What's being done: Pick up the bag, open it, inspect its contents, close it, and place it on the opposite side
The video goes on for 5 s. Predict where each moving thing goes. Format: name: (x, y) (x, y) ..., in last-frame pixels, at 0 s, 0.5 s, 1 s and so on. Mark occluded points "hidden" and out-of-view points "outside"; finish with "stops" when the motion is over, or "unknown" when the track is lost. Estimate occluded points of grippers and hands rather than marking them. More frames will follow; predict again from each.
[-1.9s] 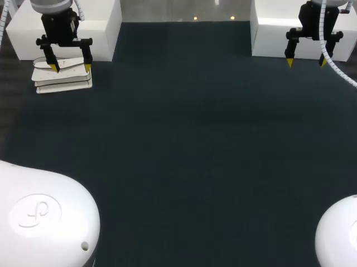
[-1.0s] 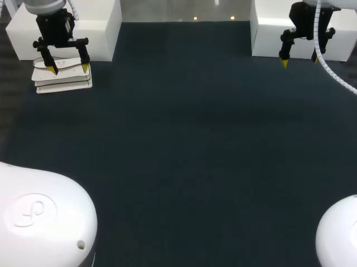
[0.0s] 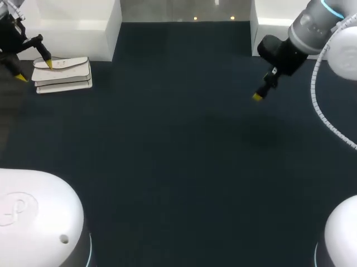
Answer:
robot's left gripper: (37, 71) (27, 70) (22, 70) (21, 69) (17, 66) (14, 67) (19, 68) (26, 67) (33, 68) (36, 70) (40, 71)
robot's right gripper: (263, 86) (254, 95) (245, 99) (245, 98) (233, 102) (228, 102) stops

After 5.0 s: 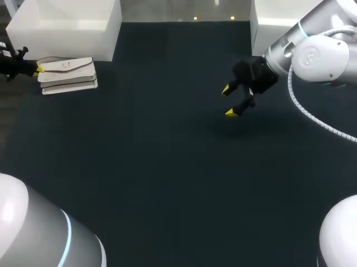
white handbag: (68, 75) (84, 81) (99, 87) (108, 90) (112, 92) (121, 95) (133, 98) (140, 101) (140, 101) (140, 101) (146, 102)
robot's left gripper: (40, 71) (54, 76) (71, 80) (83, 82) (83, 82) (96, 88) (109, 92) (107, 93) (106, 96) (111, 98) (119, 98)

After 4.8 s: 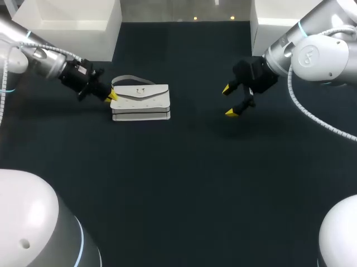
white handbag: (141, 101) (154, 103) (168, 105) (177, 106) (181, 105) stops
robot's left gripper: (113, 98) (131, 99) (145, 99) (150, 101) (154, 101) (144, 90) (131, 72) (131, 64) (135, 61) (138, 57) (149, 60)
robot's right gripper: (228, 102) (228, 102) (228, 102) (228, 102) (228, 102) (228, 102) (224, 90) (215, 87) (207, 94) (203, 95) (201, 105)

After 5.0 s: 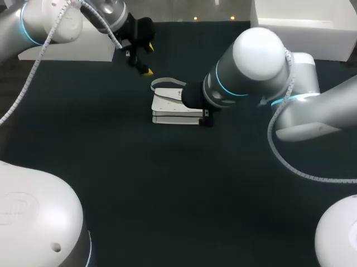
robot's left gripper: (149, 60) (153, 68) (159, 65) (164, 73) (164, 76) (164, 78) (164, 78) (171, 89) (171, 89) (169, 90) (168, 93)

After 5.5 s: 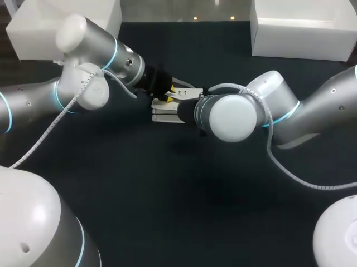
white handbag: (181, 103) (181, 102) (181, 101) (181, 101) (181, 101) (181, 101) (181, 100) (181, 97) (181, 94) (181, 90) (179, 85)
robot's left gripper: (171, 94) (172, 94) (172, 89) (169, 77) (171, 80) (172, 83) (173, 81) (173, 81) (174, 75) (172, 61) (171, 55)
robot's right gripper: (199, 108) (199, 108) (199, 108) (199, 108) (199, 108) (199, 108) (199, 108) (199, 108) (198, 104) (200, 84) (199, 73)

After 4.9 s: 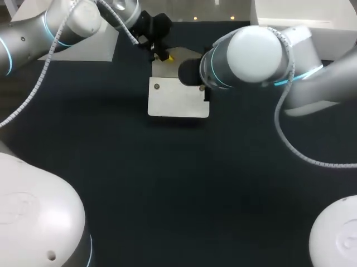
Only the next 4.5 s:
white handbag: (179, 85) (180, 83) (184, 84) (185, 80) stops
robot's left gripper: (171, 57) (171, 54) (173, 56) (175, 51) (175, 50) (177, 49) (177, 50) (175, 52) (177, 51) (178, 51)
robot's right gripper: (200, 75) (202, 69) (200, 64) (201, 68) (200, 72) (201, 79) (202, 75) (200, 81) (200, 87) (199, 86)

